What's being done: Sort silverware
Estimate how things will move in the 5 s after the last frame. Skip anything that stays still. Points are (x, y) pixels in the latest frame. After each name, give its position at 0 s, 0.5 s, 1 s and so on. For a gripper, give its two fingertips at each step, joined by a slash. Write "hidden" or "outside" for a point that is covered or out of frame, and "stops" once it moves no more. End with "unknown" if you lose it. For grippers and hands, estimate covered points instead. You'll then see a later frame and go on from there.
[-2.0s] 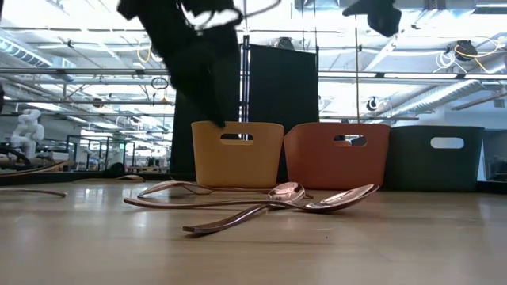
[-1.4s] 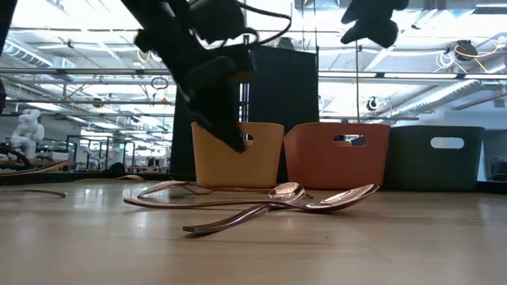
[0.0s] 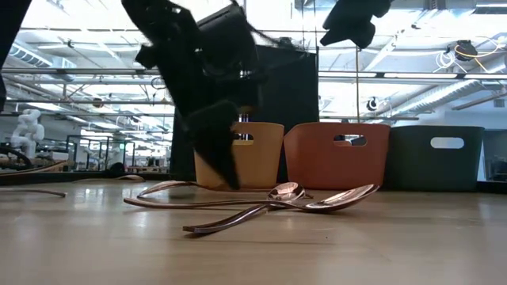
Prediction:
copper fork: (224, 186) (277, 120) (305, 99) (317, 109) (315, 118) (314, 120) hidden hidden hidden hidden hidden
robot's left gripper: (234, 187)/(234, 187) (265, 127)/(265, 127) (291, 77)/(291, 78) (304, 90)/(304, 90) (314, 117)/(314, 118) (315, 118)/(314, 118) (320, 111)/(315, 118) (331, 89)/(327, 97) (349, 60)/(350, 61) (346, 63)/(340, 60) (402, 51)/(402, 48)
robot's right gripper: (323, 30)/(322, 43) (328, 8)/(327, 24) outside/(369, 15) (356, 55)/(366, 61) (349, 67)/(361, 74) (348, 68)/(360, 75) (348, 68)/(359, 75) (346, 61)/(356, 70) (359, 14)/(365, 33) outside outside

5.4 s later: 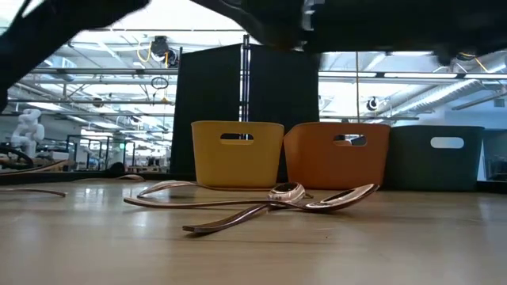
copper fork: hidden hidden hidden hidden hidden hidden hidden (427, 74) (391, 72) (380, 70) (364, 72)
robot's left gripper: outside outside (420, 125)/(422, 121) (352, 107)/(349, 100) (325, 63)/(324, 57) (357, 52)/(358, 43) (353, 33)/(355, 21) (348, 35)/(352, 22) (345, 48)/(350, 34) (345, 47)/(351, 33) (347, 43)/(347, 42)
robot's right gripper: outside outside outside outside outside outside outside (420, 76)/(420, 76) (377, 71)/(377, 71) (364, 79)/(364, 79) (353, 61)/(352, 62)

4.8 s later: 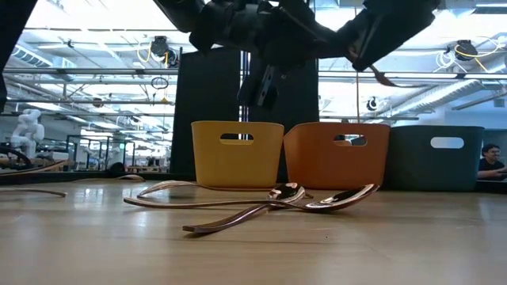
copper fork: (373, 68) (350, 78) (326, 88) (310, 100) (304, 116) (302, 116) hidden hidden hidden hidden hidden
copper spoon: (215, 189) (215, 189) (215, 189) (215, 189) (215, 189) (215, 189) (215, 189) (215, 189) (215, 189) (215, 189) (202, 189)
robot's left gripper: (346, 46)/(346, 44) (346, 57)/(347, 57) (330, 80)/(330, 80) (317, 110)/(317, 110) (305, 122)/(305, 122) (311, 121)/(315, 118) (307, 50)/(310, 45) (271, 70)/(272, 65) (230, 141)/(225, 139) (216, 190)/(210, 195) (188, 201)/(184, 203)
robot's right gripper: (353, 70)/(353, 70) (365, 47)/(353, 56) (409, 2)/(402, 16) outside/(399, 1) (407, 5)/(396, 11) (403, 4)/(392, 9) (413, 5)/(407, 15) outside/(365, 7) (364, 36)/(361, 43) (369, 39)/(364, 46) (374, 41)/(369, 47)

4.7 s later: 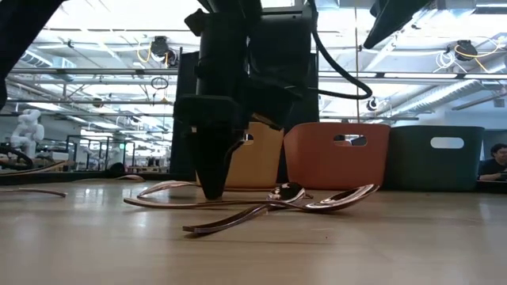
copper spoon: (215, 189) (193, 188) (212, 113) (231, 37) (230, 63) (223, 108) (225, 112) hidden hidden hidden hidden
robot's left gripper: (204, 199)/(197, 204) (185, 192)/(184, 192) (237, 85)/(237, 85) (235, 41)/(235, 41) (226, 68)/(226, 68) (224, 106)/(224, 106) (226, 113)/(226, 113) (233, 108)/(228, 113) (238, 62)/(237, 69) (187, 51)/(183, 43) (34, 81)/(22, 70)
robot's right gripper: (371, 41)/(366, 47) (375, 41)/(370, 48) (386, 16)/(381, 24) outside outside outside outside outside outside outside outside/(316, 4)

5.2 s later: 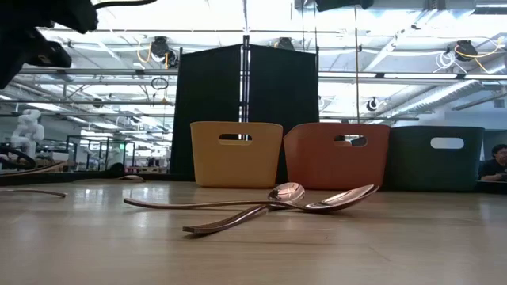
copper spoon: (16, 172) (16, 172) (16, 172) (16, 172) (48, 148) (139, 89) (211, 64) (232, 93) (237, 116) (238, 117) (247, 108)
robot's left gripper: outside outside outside outside outside (157, 109)/(157, 109) (229, 31)/(229, 31) (244, 88)/(244, 88) (246, 123)/(245, 124) (246, 123)/(246, 124) (258, 107)/(255, 111)
robot's right gripper: (316, 3)/(318, 9) (322, 6)/(322, 14) (322, 5)/(322, 13) (322, 3)/(322, 12) (322, 7)/(322, 16) outside/(333, 7) outside outside outside outside/(341, 4) outside/(341, 4)

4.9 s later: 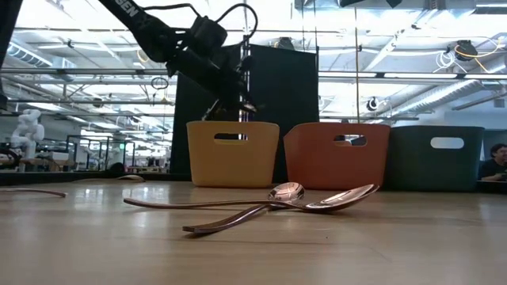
copper spoon: (113, 179) (113, 179) (113, 179) (113, 179) (113, 179) (113, 179) (113, 179) (113, 179) (113, 178) (116, 174) (181, 123)
robot's left gripper: (257, 109)/(255, 113) (258, 109)/(254, 114) (270, 88)/(268, 93) (238, 54)/(240, 54) (169, 113)/(172, 111) (135, 132)/(139, 132) (112, 160)/(119, 161) (115, 172)/(123, 174) (116, 182)/(121, 184) (122, 176)/(122, 176) (186, 124)/(186, 124)
robot's right gripper: outside/(341, 5) outside/(341, 4) outside/(341, 4) outside/(339, 3) (318, 9)/(322, 21) (326, 18)/(328, 30) (338, 17)/(337, 31) (342, 17)/(340, 31) (350, 15)/(349, 30) (360, 6)/(357, 22) (345, 9)/(344, 24)

